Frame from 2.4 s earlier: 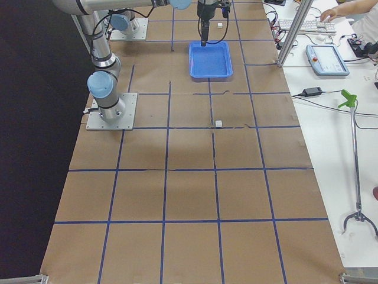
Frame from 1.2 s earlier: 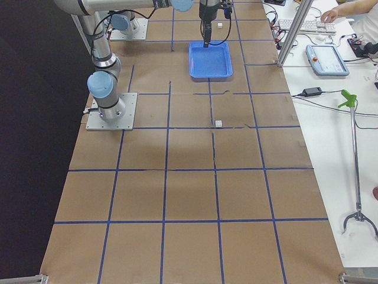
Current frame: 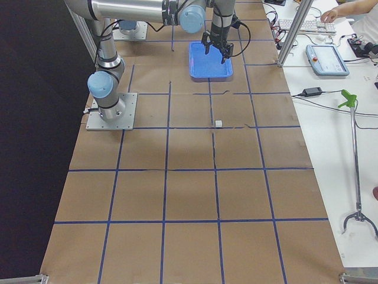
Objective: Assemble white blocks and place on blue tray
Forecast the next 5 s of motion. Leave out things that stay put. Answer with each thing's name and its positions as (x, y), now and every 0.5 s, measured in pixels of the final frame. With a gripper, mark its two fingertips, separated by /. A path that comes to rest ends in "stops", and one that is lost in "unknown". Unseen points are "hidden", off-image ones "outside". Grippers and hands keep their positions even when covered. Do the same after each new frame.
white block: hidden hidden hidden (220, 25) (220, 27) (219, 32) (219, 38) (214, 45) (207, 53) (206, 55) (206, 56)
robot's left gripper: (214, 7)/(217, 14) (219, 18)/(217, 25) (219, 23)/(217, 29) (220, 23)/(218, 28) (220, 25)/(219, 28) (223, 26)/(221, 29) (222, 35)/(219, 37) (214, 49)/(209, 49) (208, 54)/(203, 55) (209, 57)/(204, 57) (213, 52)/(201, 53)
robot's right gripper: (207, 54)/(222, 63) (217, 81)/(235, 83) (220, 103)/(238, 104) (218, 115)/(235, 114) (215, 118)/(231, 117) (213, 123)/(229, 121) (212, 123)/(227, 122) (210, 123)/(224, 122) (211, 123)/(223, 122) (213, 123)/(222, 123) (215, 123)/(221, 122)

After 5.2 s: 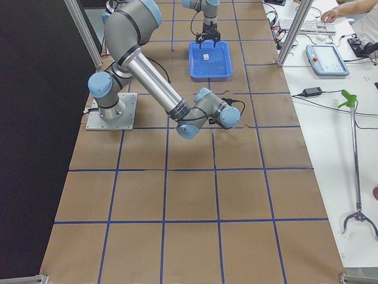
robot's left gripper: (213, 46)/(200, 47) (205, 23)/(191, 23) (202, 6)/(188, 10) outside/(195, 4) outside outside stops
robot's right gripper: (217, 121)/(223, 120) (217, 109)/(223, 109) (216, 88)/(222, 88) (213, 67)/(219, 67) (210, 55)/(215, 55) (208, 58)/(213, 58) (205, 60)/(210, 60) stops

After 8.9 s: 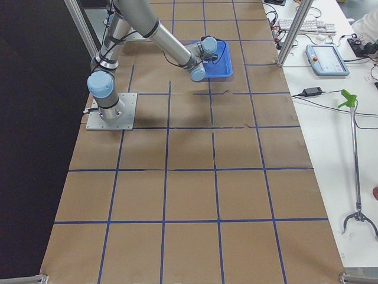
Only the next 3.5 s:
robot's right gripper: (202, 60)/(208, 60) (200, 59)/(212, 60) (205, 54)/(218, 55) (207, 57)/(221, 60) (206, 60)/(219, 67) (202, 59)/(210, 69) (200, 50)/(203, 61) (199, 43)/(201, 54)

